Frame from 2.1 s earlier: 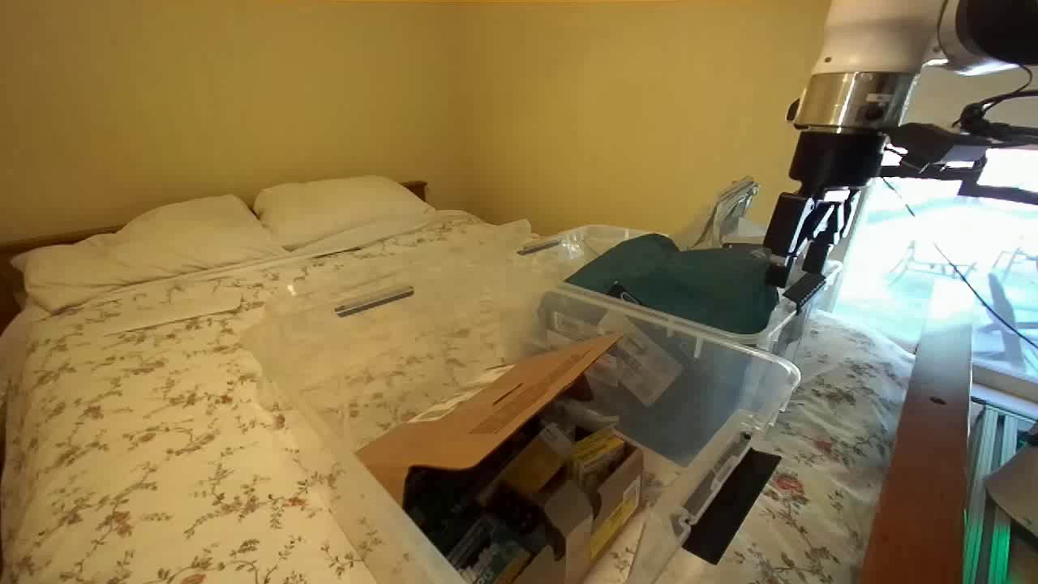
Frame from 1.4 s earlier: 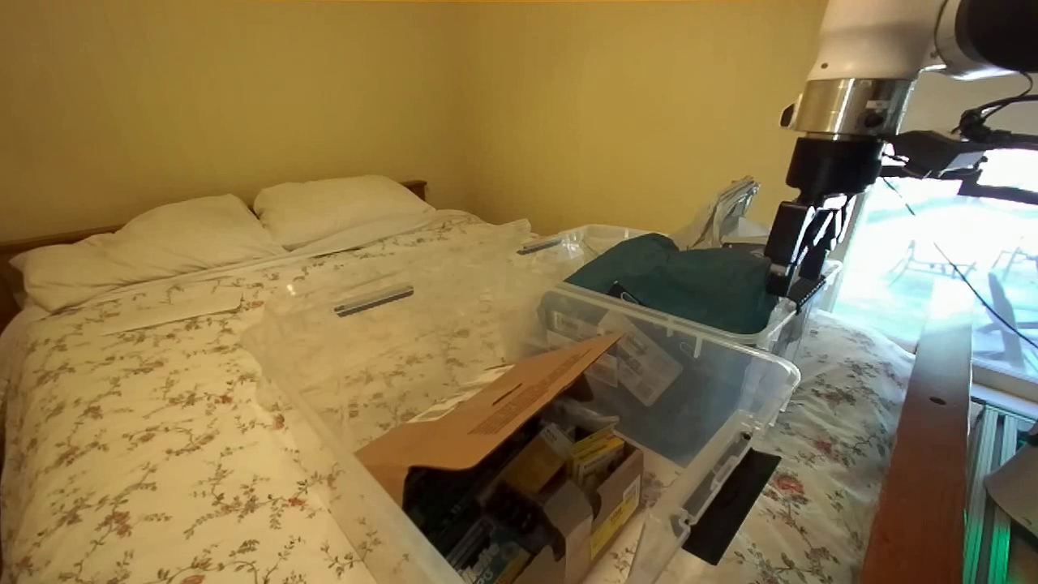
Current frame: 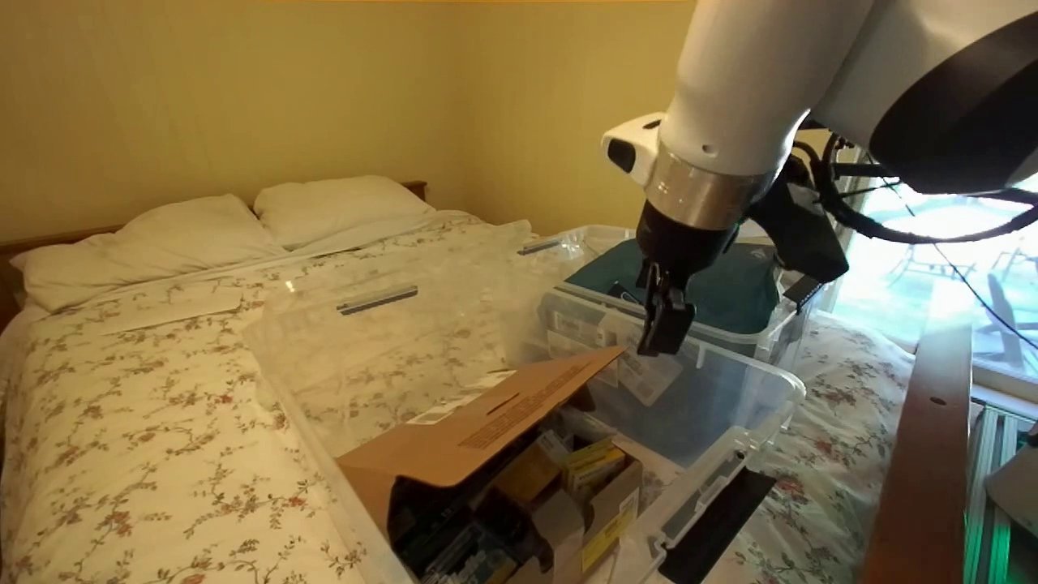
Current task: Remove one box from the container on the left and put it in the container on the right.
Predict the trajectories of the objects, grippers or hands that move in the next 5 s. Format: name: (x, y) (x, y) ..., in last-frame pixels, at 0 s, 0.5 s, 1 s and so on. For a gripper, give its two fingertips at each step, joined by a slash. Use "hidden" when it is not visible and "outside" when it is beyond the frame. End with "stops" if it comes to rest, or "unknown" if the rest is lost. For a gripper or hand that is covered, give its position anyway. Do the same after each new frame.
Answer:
brown cardboard box with hinged lid: (493, 477) (493, 477) (493, 477) (492, 476) (488, 467) (478, 447) (472, 435) (468, 429) (467, 443) stops
gripper: (641, 287)/(642, 348) (658, 360)/(667, 431) (636, 379)/(646, 448) (601, 390)/(574, 445) (526, 310)/(480, 337) (472, 334)/(433, 366) (443, 335)/(404, 372) (504, 269)/(463, 303) (521, 338)/(475, 369) (501, 363)/(446, 392) (478, 358)/(427, 371)

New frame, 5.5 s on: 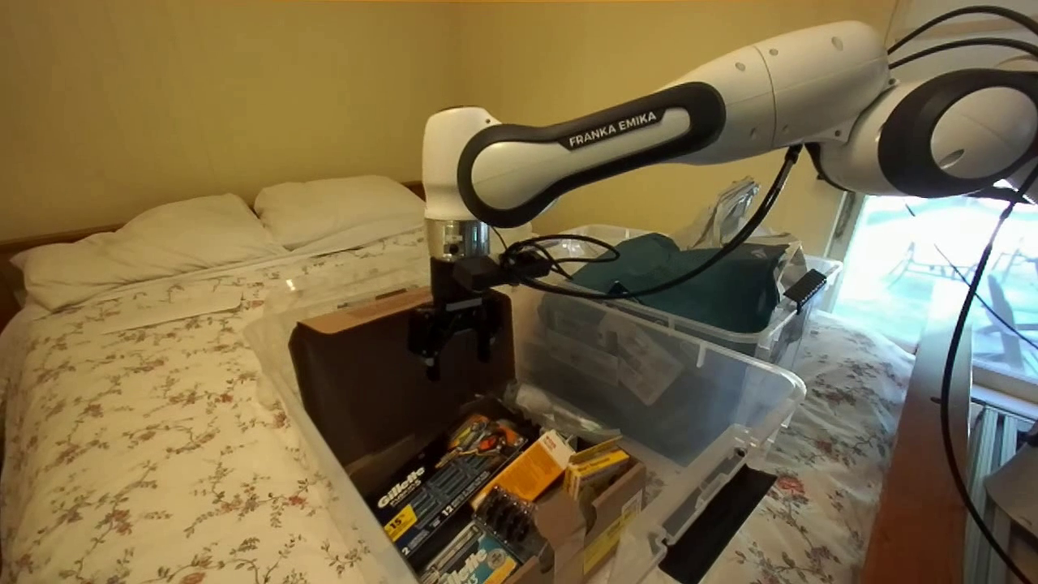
brown cardboard box with hinged lid: (462, 443) (469, 447) (470, 448) (471, 448) (471, 449) (473, 450) stops
gripper: (482, 361)/(436, 378) (527, 366)/(480, 389) (525, 377)/(479, 401) (496, 369)/(450, 387) (527, 380)/(483, 400) (519, 379)/(477, 401) (539, 394)/(496, 416) (561, 418)/(518, 441) (555, 425)/(520, 449) (539, 434)/(504, 457) (525, 429)/(485, 451)

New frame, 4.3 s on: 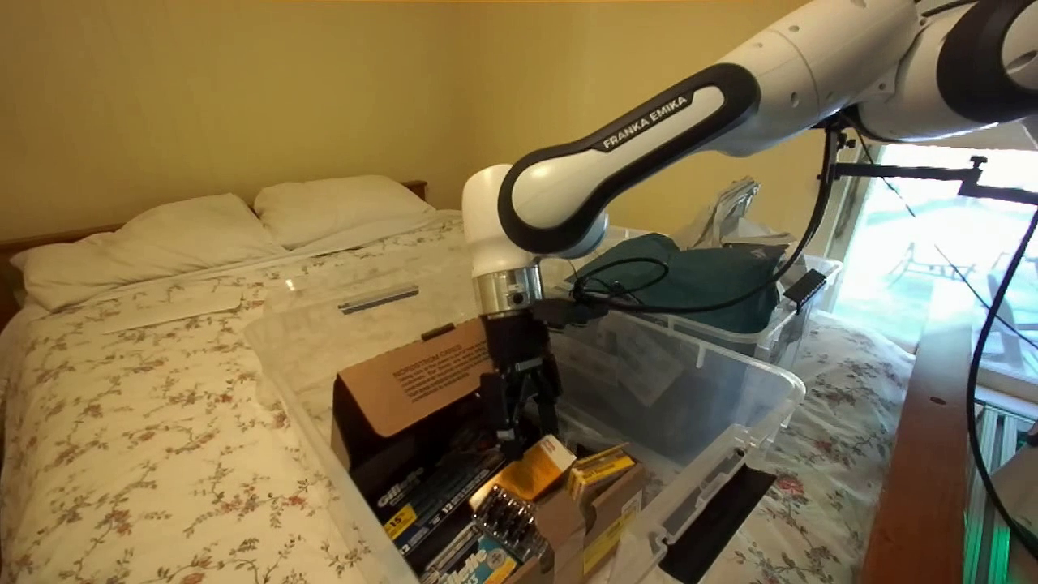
black Gillette razor box: (446, 485) (446, 485) (445, 482) (439, 481) (436, 480) (436, 479) (435, 478) (426, 477) (416, 474) (409, 468) (386, 417)
brown cardboard box with hinged lid: (483, 457) (480, 454) (479, 454) (471, 451) (467, 448) (466, 447) (467, 447) (467, 448) (468, 449) (470, 449) (464, 430)
gripper: (550, 434)/(517, 458) (532, 434)/(495, 457) (522, 429)/(477, 451) (514, 435)/(486, 445) (511, 434)/(508, 435) (522, 445)/(507, 453) (525, 442)/(486, 466) (515, 451)/(475, 466) (483, 450)/(469, 453) (464, 438)/(462, 438) (413, 394)/(411, 395)

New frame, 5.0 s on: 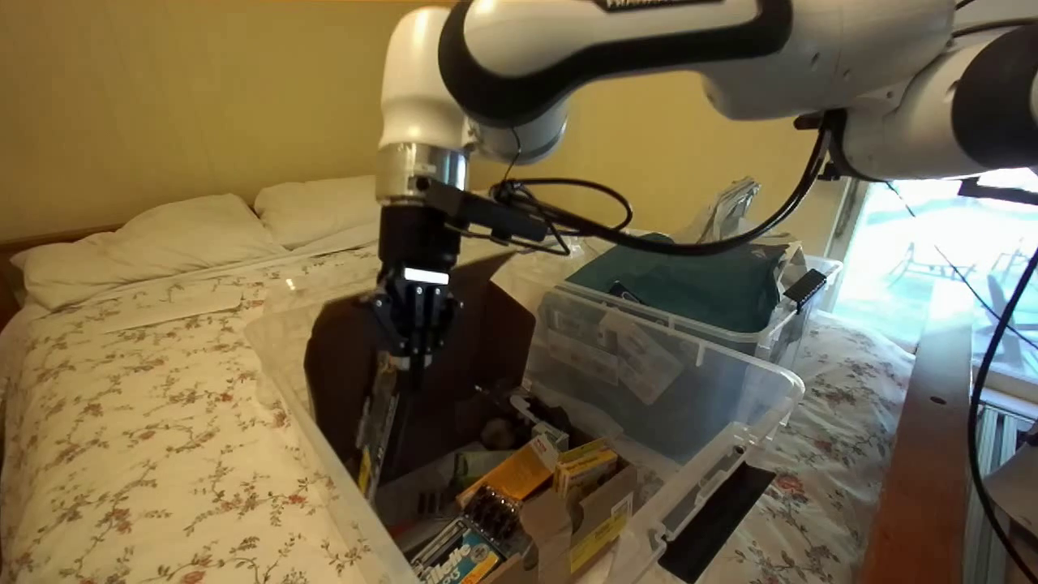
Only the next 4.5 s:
black Gillette razor box: (386, 417) (342, 297) (357, 186) (408, 101) (507, 90) (558, 121) (603, 165) (590, 200) (570, 224) (564, 251)
brown cardboard box with hinged lid: (464, 430) (464, 442) (471, 448) stops
gripper: (413, 394)/(411, 395) (373, 269)/(369, 269) (370, 227)/(366, 226) (421, 63)/(418, 61) (526, 85)/(524, 85) (564, 110)/(562, 110) (618, 151)/(616, 152) (615, 189)/(613, 189) (574, 203)/(572, 202) (559, 230)/(557, 230)

